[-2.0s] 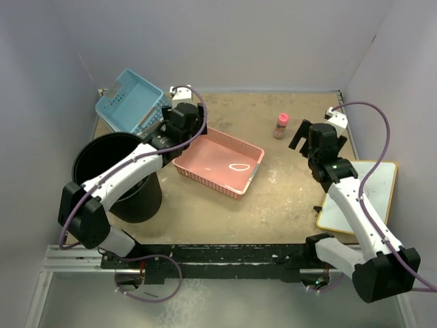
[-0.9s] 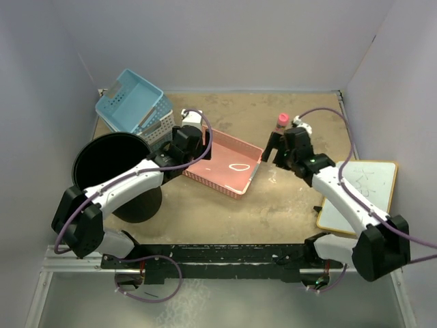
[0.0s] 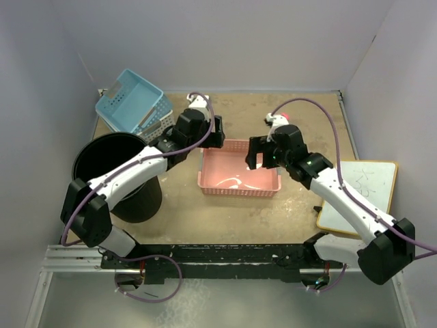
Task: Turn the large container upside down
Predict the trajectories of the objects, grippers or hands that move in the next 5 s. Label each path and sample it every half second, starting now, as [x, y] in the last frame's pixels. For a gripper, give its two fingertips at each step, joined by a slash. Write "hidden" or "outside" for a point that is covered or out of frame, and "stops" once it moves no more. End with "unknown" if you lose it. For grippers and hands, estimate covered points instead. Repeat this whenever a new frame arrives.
pink perforated basket: [239, 168] [239, 168] [243, 170] [242, 171] [215, 166] [204, 166] [215, 167] [236, 161] [238, 162] [213, 164] [215, 174]
robot's left gripper: [203, 134]/[223, 136] [179, 118]/[201, 117] [188, 123]/[208, 121] [191, 128]/[210, 125] [194, 107]/[213, 105] [182, 87]/[201, 87] [183, 100]/[202, 100] [190, 112]/[210, 112] [195, 116]/[213, 116] [193, 113]/[212, 113] [189, 101]/[208, 102]
robot's right gripper: [246, 160]/[268, 155] [232, 192]/[245, 175] [236, 191]/[238, 188] [233, 193]/[234, 193] [212, 171]/[213, 171] [201, 157]/[201, 157] [222, 156]/[223, 158] [239, 152]/[244, 155] [240, 154]/[240, 154] [212, 149]/[212, 150] [231, 160]/[231, 160]

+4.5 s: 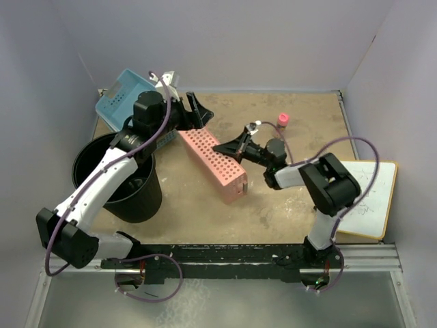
pink perforated basket: [213, 164] [215, 174] [217, 185] [221, 185] [223, 184] [253, 177] [263, 174] [261, 173] [232, 156] [233, 155] [242, 131]
small bottle with pink cap: [281, 126] [281, 126] [281, 126] [281, 126] [281, 126] [281, 126] [281, 126] [281, 126] [281, 126] [281, 126] [289, 121]
robot's left gripper: [194, 114]/[212, 113] [189, 101]/[208, 102] [194, 117]/[213, 117] [202, 159]/[222, 165] [192, 183]/[213, 186] [235, 155]/[254, 157] [220, 134]/[240, 136] [214, 145]/[234, 149] [204, 161]/[224, 165] [210, 175]/[228, 178] [216, 138]/[233, 136]
robot's right gripper: [212, 149]/[212, 150] [231, 160]/[231, 160] [244, 156]/[251, 170] [267, 156]/[286, 164] [278, 164]/[300, 172] [274, 174]/[297, 178] [267, 183]/[288, 184] [268, 186]/[291, 191] [231, 171]/[249, 172] [268, 142]/[290, 149] [275, 160]/[297, 167]

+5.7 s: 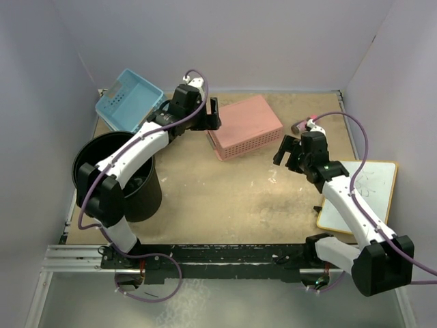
large blue perforated basket: [133, 106] [133, 106] [133, 106] [134, 92] [135, 70] [164, 68] [245, 108] [282, 148] [281, 164] [277, 164] [272, 187]
large black bucket: [117, 175] [117, 175] [118, 170] [118, 166] stops
robot's left gripper: [200, 123]/[220, 123] [151, 93]/[176, 89] [139, 87]/[158, 76] [150, 88]/[156, 83] [148, 74]/[149, 73] [167, 48]/[168, 48] [241, 101]/[241, 101] [274, 130]/[274, 130] [268, 147]/[268, 146] [252, 145]/[253, 144] [237, 165]/[247, 162]
robot's right gripper: [275, 157]/[297, 165] [280, 152]/[303, 160] [275, 154]/[297, 162] [275, 159]/[297, 166] [274, 159]/[295, 167] [283, 158]/[305, 168] [342, 113]/[369, 132] [345, 115]/[373, 133] [337, 119]/[366, 133] [324, 125]/[353, 136] [304, 139]/[331, 147]

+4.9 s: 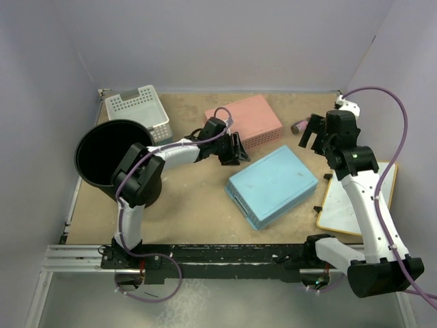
large blue perforated basket: [272, 187] [272, 187] [272, 187] [276, 179] [281, 163] [283, 154] stops
white perforated basket: [139, 118] [139, 118] [139, 118] [139, 118] [139, 118] [139, 118] [139, 118] [139, 118] [139, 118] [157, 105] [203, 102]
small blue perforated basket: [142, 126] [142, 126] [142, 126] [142, 126] [142, 126] [142, 126] [142, 126] [142, 126] [142, 126] [152, 121] [158, 120]
robot's left gripper: [239, 163]/[248, 160] [223, 146]/[236, 146] [222, 194]/[233, 200] [236, 195]/[245, 200] [254, 169]/[264, 173] [222, 147]/[236, 152] [178, 108]/[199, 108] [161, 104]/[179, 101] [165, 114]/[166, 113] [174, 87]/[175, 87] [208, 93]/[210, 93]
robot's right gripper: [306, 138]/[333, 147] [283, 162]/[307, 167] [295, 169]/[320, 178] [285, 184]/[306, 196] [281, 147]/[302, 159] [296, 139]/[319, 151] [293, 141]/[315, 152] [290, 146]/[312, 157] [289, 149]/[311, 159] [287, 148]/[309, 158] [295, 144]/[318, 155]

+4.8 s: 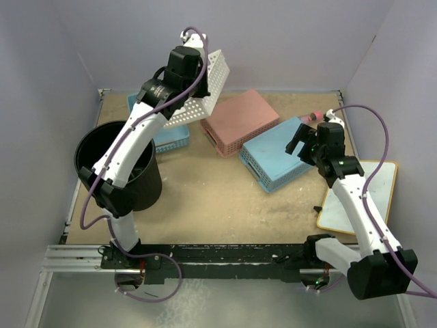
pink perforated basket: [240, 122] [240, 122] [240, 122] [240, 122] [240, 122] [239, 121] [239, 120] [239, 120] [238, 120] [238, 119] [236, 114]
large blue perforated basket: [283, 154] [283, 154] [283, 154] [283, 154] [283, 154] [283, 154] [283, 154] [283, 154] [283, 154] [282, 150] [278, 143]
white perforated basket: [192, 91] [220, 119] [220, 158] [220, 174] [221, 180] [216, 173] [214, 169] [214, 169] [202, 165] [199, 154] [198, 142]
robot's left gripper: [205, 84]/[207, 85] [219, 110]/[220, 110] [212, 149]/[213, 149] [210, 174]/[210, 174] [207, 174]/[208, 174] [199, 169]/[199, 168] [200, 168]/[200, 167] [200, 168]/[201, 168] [192, 160]/[192, 159] [190, 140]/[191, 139] [190, 136]/[191, 136]
robot's right gripper: [288, 146]/[311, 156] [299, 137]/[322, 148] [300, 135]/[325, 147] [298, 137]/[323, 146] [268, 150]/[288, 152] [248, 167]/[265, 168] [243, 157]/[261, 161] [243, 140]/[261, 145] [260, 156]/[280, 159] [270, 174]/[292, 178] [259, 155]/[278, 163]

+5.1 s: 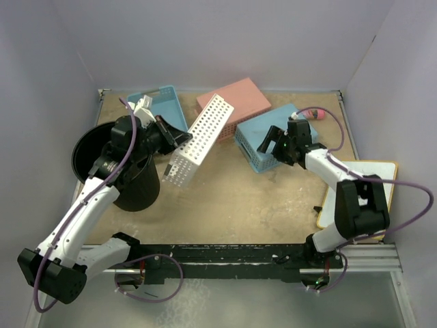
white perforated basket: [198, 141] [205, 149] [228, 177] [260, 199] [267, 209] [263, 204] [259, 207] [257, 206] [260, 204] [271, 198] [269, 198]
small bottle with pink cap: [311, 114] [308, 102] [308, 97] stops
robot's left gripper: [190, 135]/[191, 135] [196, 145]/[196, 145] [217, 173]/[218, 173] [244, 183]/[244, 182] [250, 193]/[250, 192] [236, 188]/[240, 181] [219, 171]/[235, 168] [188, 122]/[210, 122] [139, 115]/[165, 111] [131, 120]/[156, 117] [140, 153]/[151, 153]
robot's right gripper: [259, 149]/[277, 158] [270, 133]/[290, 142] [303, 137]/[327, 149] [314, 129]/[339, 143] [325, 128]/[351, 144] [323, 132]/[349, 146] [300, 149]/[325, 158] [236, 185]/[255, 180] [200, 224]/[216, 207] [206, 210]/[225, 193] [228, 165]/[252, 157]

